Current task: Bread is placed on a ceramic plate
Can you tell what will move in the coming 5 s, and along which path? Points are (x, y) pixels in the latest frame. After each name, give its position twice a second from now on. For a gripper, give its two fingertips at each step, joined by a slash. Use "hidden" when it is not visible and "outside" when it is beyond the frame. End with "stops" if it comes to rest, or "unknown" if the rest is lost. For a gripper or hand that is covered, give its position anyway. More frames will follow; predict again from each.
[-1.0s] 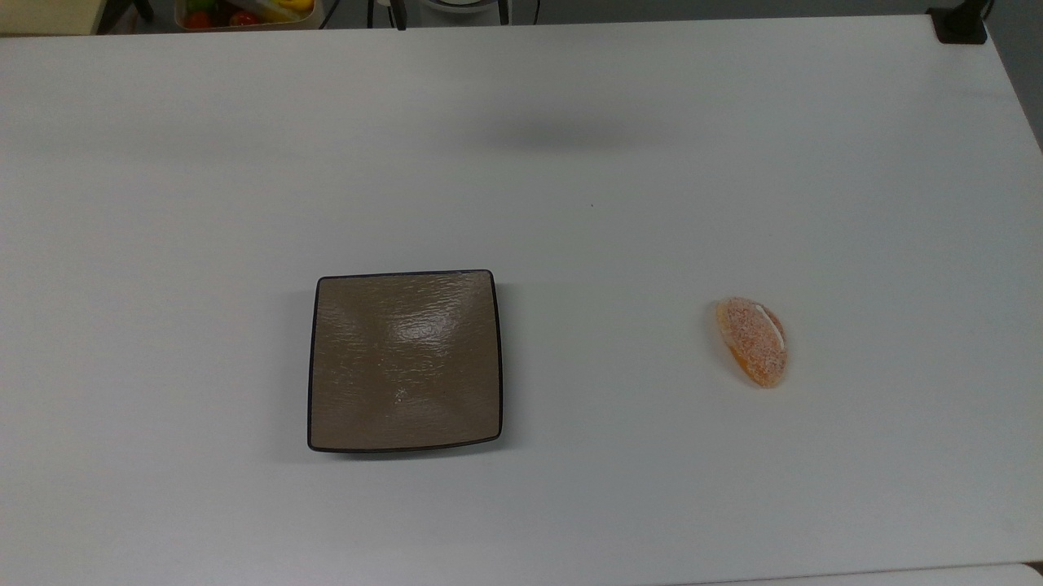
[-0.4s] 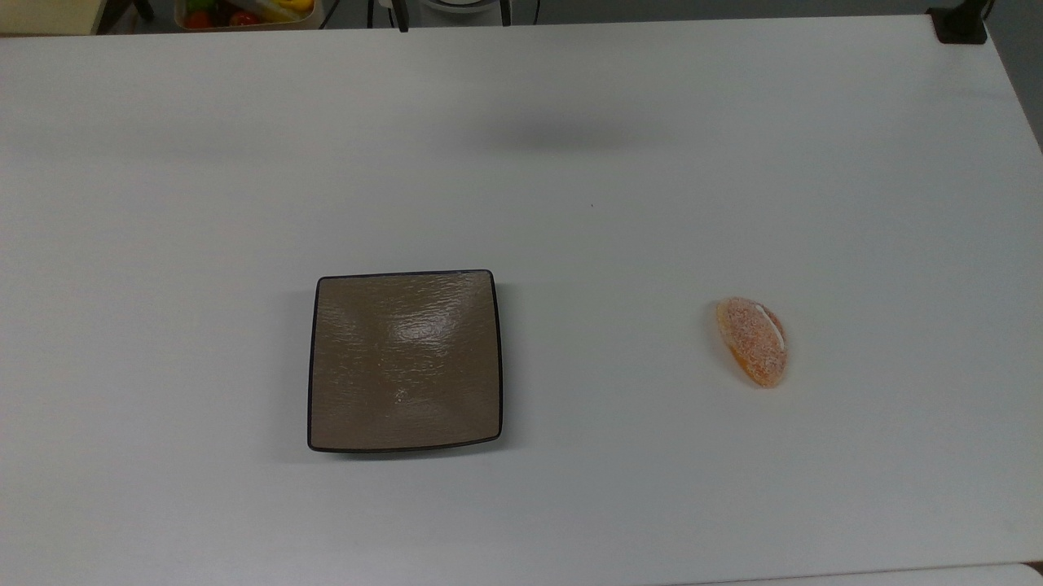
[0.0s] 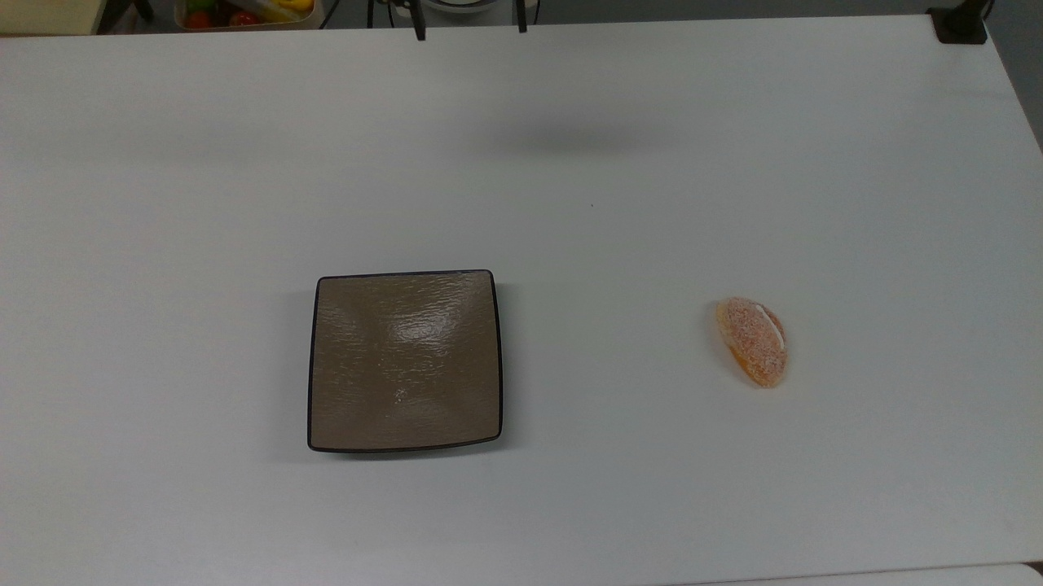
oval bread roll: (751, 342) (751, 342) (751, 342) (751, 342) (751, 342) (751, 342) (754, 342) (763, 340) (766, 342) (710, 269) (607, 193)
gripper: (427, 38)/(519, 31) (504, 103)/(593, 91) (678, 180)/(766, 156) (732, 278)/(810, 251) (743, 327)/(811, 299) (739, 342)/(801, 316) (733, 344)/(796, 322) (736, 350)/(777, 335) (749, 348)/(768, 341) (704, 280)/(728, 276) (591, 187)/(618, 183)

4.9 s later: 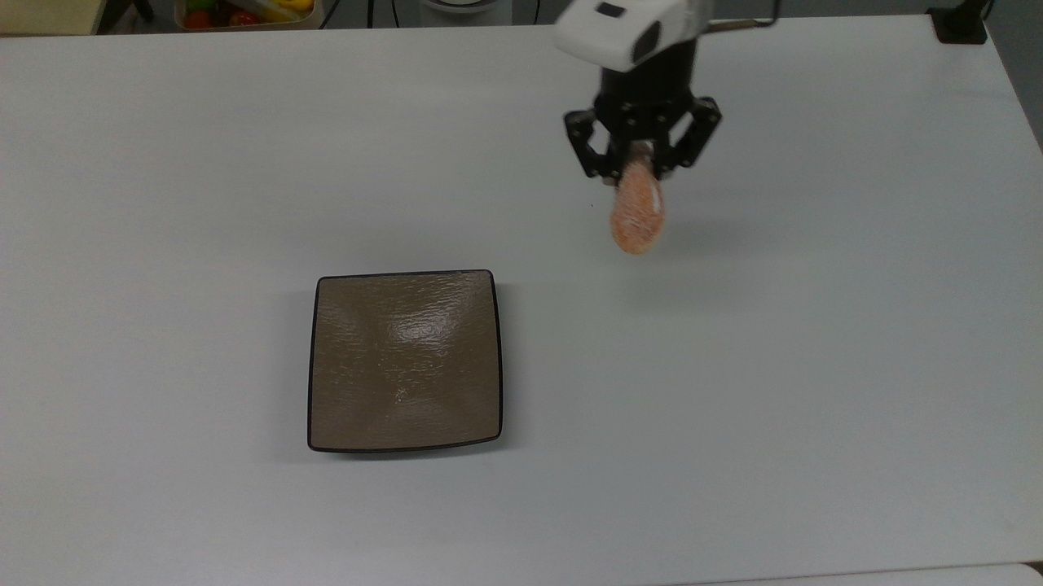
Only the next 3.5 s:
oval bread roll: (637, 199) (498, 185) (401, 257) (386, 330) (410, 362) (423, 365) stops
gripper: (621, 202)/(647, 199) (480, 185)/(506, 177) (372, 252)/(398, 246) (367, 343)/(393, 338) (397, 373)/(441, 363) (372, 361)/(452, 345) (331, 127)/(428, 115) outside

